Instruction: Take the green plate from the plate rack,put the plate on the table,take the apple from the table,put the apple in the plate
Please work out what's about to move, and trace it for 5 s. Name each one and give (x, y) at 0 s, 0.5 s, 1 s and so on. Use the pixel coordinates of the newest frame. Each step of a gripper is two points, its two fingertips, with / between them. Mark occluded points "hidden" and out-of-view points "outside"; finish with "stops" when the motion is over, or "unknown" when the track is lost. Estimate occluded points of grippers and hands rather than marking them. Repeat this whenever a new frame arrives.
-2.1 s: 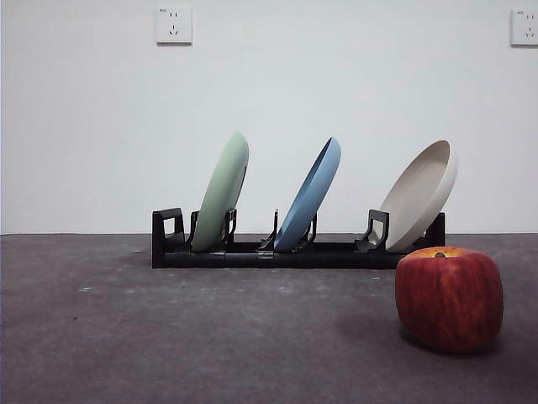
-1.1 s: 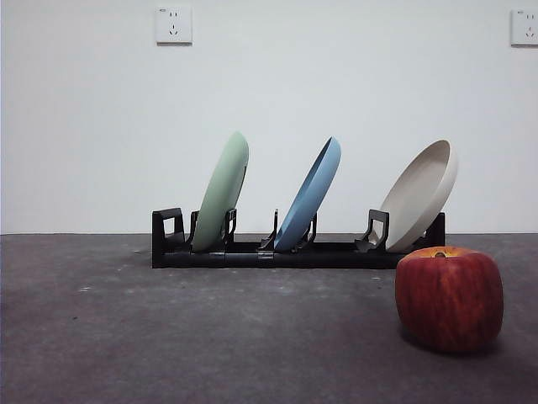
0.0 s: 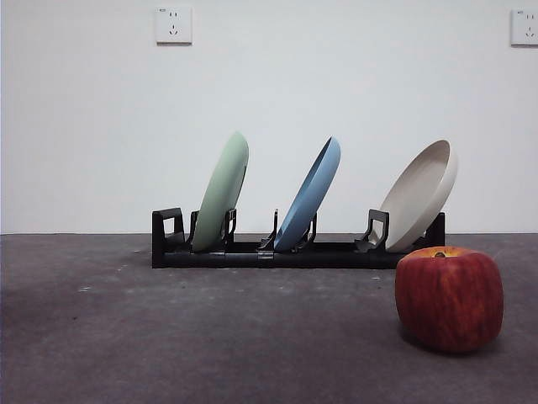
green plate: (221, 192) (221, 192) (221, 192) (221, 192) (221, 192) (221, 191) (223, 172) (205, 107) (208, 148) (229, 252) (229, 292)
left gripper: outside outside outside (200, 111)/(245, 81) (214, 157)/(255, 139) (226, 166)/(249, 159) (231, 140)/(240, 140) (218, 67)/(227, 69) (217, 122)/(224, 130) (227, 252)/(229, 267) (231, 296)/(233, 318)

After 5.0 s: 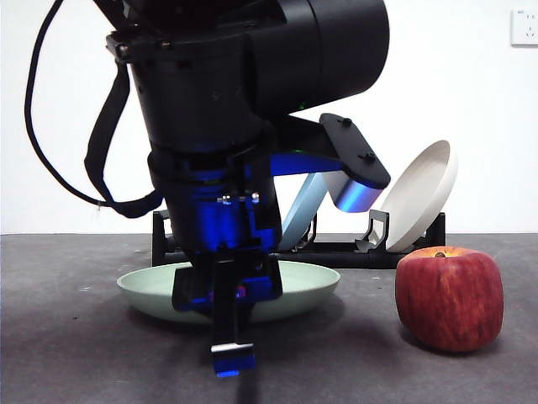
red apple: (449, 300) (449, 300) (449, 300) (449, 299) (451, 299) (443, 252) (302, 206) (260, 246) (253, 268) (250, 268) (246, 268)
left gripper: (231, 296)/(233, 318) (230, 238)/(247, 275) (235, 50)/(277, 61) outside outside outside outside outside outside outside outside
right gripper: outside outside (493, 95)/(529, 104) (415, 247)/(494, 253) (413, 306)/(496, 291) (404, 258)/(485, 245) (266, 212)/(337, 206) (227, 254)/(292, 243) (219, 276)/(288, 265) (304, 189)/(375, 170) (453, 41)/(524, 7)

